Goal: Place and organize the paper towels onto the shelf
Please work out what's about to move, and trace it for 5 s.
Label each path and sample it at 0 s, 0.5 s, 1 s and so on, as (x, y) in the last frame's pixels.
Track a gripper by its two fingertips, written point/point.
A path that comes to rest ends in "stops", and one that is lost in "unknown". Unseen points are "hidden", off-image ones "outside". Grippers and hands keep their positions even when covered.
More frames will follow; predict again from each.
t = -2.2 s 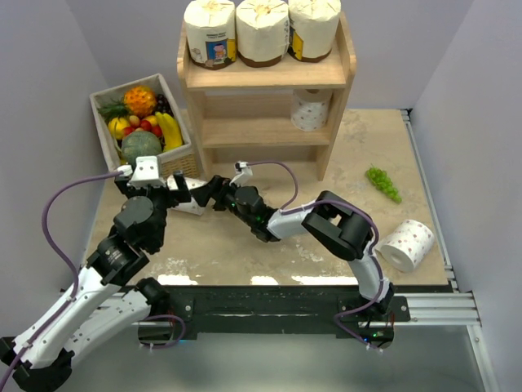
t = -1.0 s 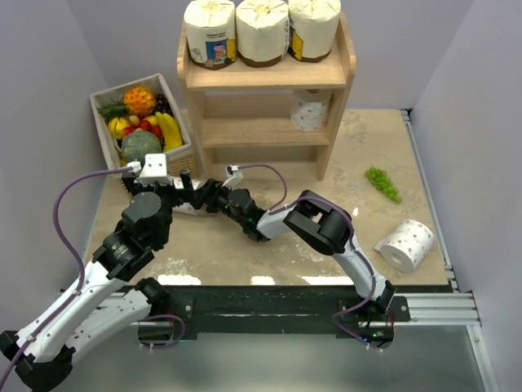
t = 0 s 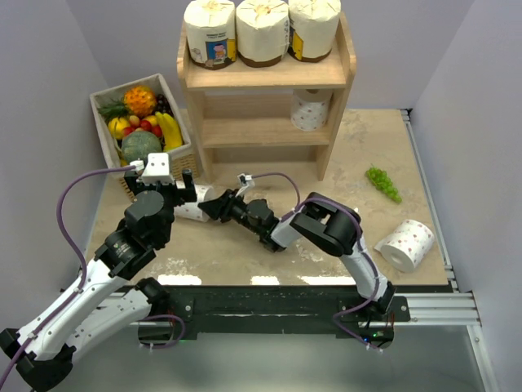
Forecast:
dotted white paper roll: (193, 202) (222, 198) (256, 202) (263, 211) (263, 211) (263, 211) (263, 211) (263, 211) (267, 193) (269, 152) (269, 124)
robot's left gripper: (152, 173)/(188, 172) (148, 173)/(184, 171) (148, 173)/(184, 171) (152, 173)/(188, 172) (213, 172)/(240, 185) (265, 194)/(279, 216) (266, 202)/(279, 220) (268, 203)/(276, 215) (266, 197)/(273, 206) (276, 147)/(284, 157) (278, 124)/(286, 135)
robot's right gripper: (199, 203)/(204, 202) (225, 197)/(232, 193) (254, 203)/(263, 197) (248, 204)/(270, 188) (279, 205)/(305, 192) (330, 197)/(356, 193) (331, 199)/(358, 195) (332, 200)/(359, 196) (331, 201)/(358, 197) (327, 200)/(355, 196) (326, 199)/(354, 195)

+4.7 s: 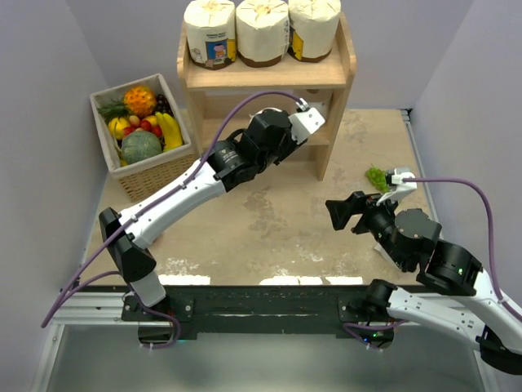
dotted white paper roll: (268, 130) (271, 120) (272, 112) (272, 110) stops
robot's left gripper: (279, 132)/(287, 143) (280, 120)/(288, 130) (275, 105)/(287, 121) (274, 110)/(293, 131) (249, 137)/(273, 159) (266, 140)/(273, 147) (268, 124)/(275, 131) (263, 123)/(272, 132) (255, 137)/(281, 160) (246, 172)/(268, 196) (243, 169)/(267, 192)
robot's right gripper: (327, 200)/(354, 196) (325, 199)/(353, 195) (325, 199)/(354, 195) (320, 199)/(349, 194) (302, 204)/(333, 198) (309, 200)/(338, 195) (313, 199)/(342, 194) (309, 203)/(339, 199) (306, 202)/(338, 199) (331, 186)/(362, 193) (389, 184)/(415, 204)

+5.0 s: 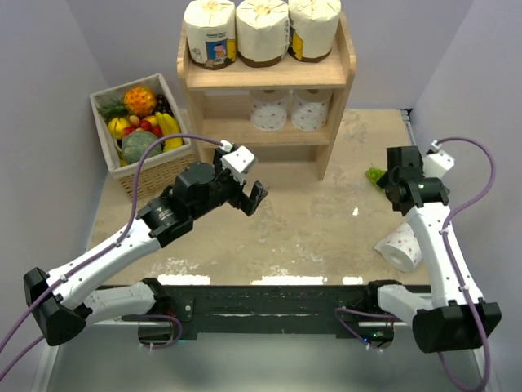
dotted white paper roll: (406, 245) (406, 245) (406, 245) (403, 245) (373, 221) (334, 197) (330, 195) (334, 202) (323, 221) (311, 234) (311, 234)
robot's left gripper: (243, 169)/(267, 192) (241, 170)/(265, 192) (240, 169)/(264, 191) (240, 170)/(264, 192) (237, 169)/(262, 191) (236, 169)/(262, 190) (234, 168)/(260, 189) (234, 169)/(260, 190) (234, 170)/(260, 190) (252, 210)/(271, 222) (284, 246)/(299, 246)
robot's right gripper: (394, 186)/(419, 208) (409, 214)/(428, 240) (414, 221)/(430, 247) (410, 223)/(425, 247) (346, 190)/(366, 203) (331, 188)/(352, 194) (323, 173)/(346, 175) (331, 174)/(349, 178) (316, 195)/(332, 200) (311, 198)/(327, 206) (332, 189)/(354, 201)

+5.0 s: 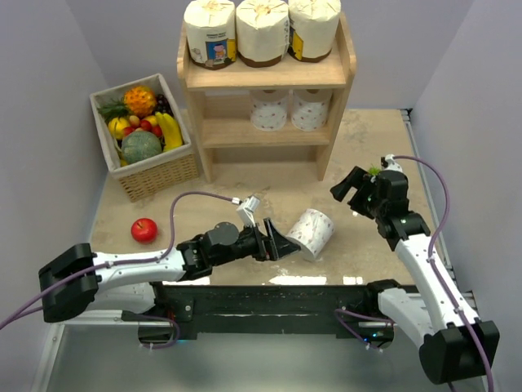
dotted white paper roll: (311, 234) (311, 234) (310, 233) (309, 229) (308, 229) (312, 229) (316, 230) (316, 230) (314, 229) (295, 173) (259, 137)
robot's left gripper: (284, 246)/(299, 246) (292, 256)/(308, 250) (303, 249)/(320, 242) (295, 239)/(313, 233) (291, 230)/(308, 226) (298, 230)/(312, 230) (302, 233)/(315, 236) (305, 234)/(315, 237) (304, 233)/(311, 235) (285, 183)/(295, 189) (246, 135)/(257, 142)
robot's right gripper: (332, 189)/(354, 201) (338, 189)/(361, 201) (341, 188)/(365, 200) (343, 188)/(367, 199) (344, 187)/(368, 199) (344, 187)/(368, 198) (345, 186)/(369, 197) (345, 186)/(369, 197) (345, 186)/(369, 197) (350, 182)/(375, 192) (351, 180)/(376, 189)

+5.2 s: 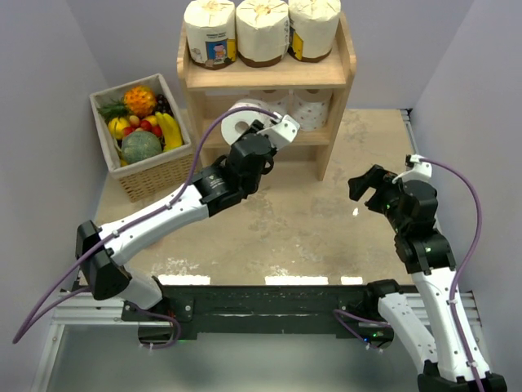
dotted white paper roll: (246, 125) (238, 124) (229, 126) (222, 128) (217, 124) (218, 119) (220, 115) stops
robot's left gripper: (249, 131)/(259, 138) (239, 128)/(247, 136) (231, 137)/(239, 146) (224, 133)/(231, 142) (219, 119)/(232, 133) (219, 108)/(233, 123) (223, 107)/(238, 123) (213, 128)/(244, 149) (223, 161)/(249, 182) (219, 162)/(245, 183) (216, 162)/(244, 183)
robot's right gripper: (351, 180)/(377, 188) (351, 179)/(377, 188) (351, 179)/(377, 187) (350, 179)/(376, 187) (350, 178)/(376, 187) (350, 177)/(376, 185) (350, 177)/(376, 185) (348, 172)/(377, 178) (341, 174)/(367, 175) (339, 178)/(364, 179) (337, 178)/(362, 179)

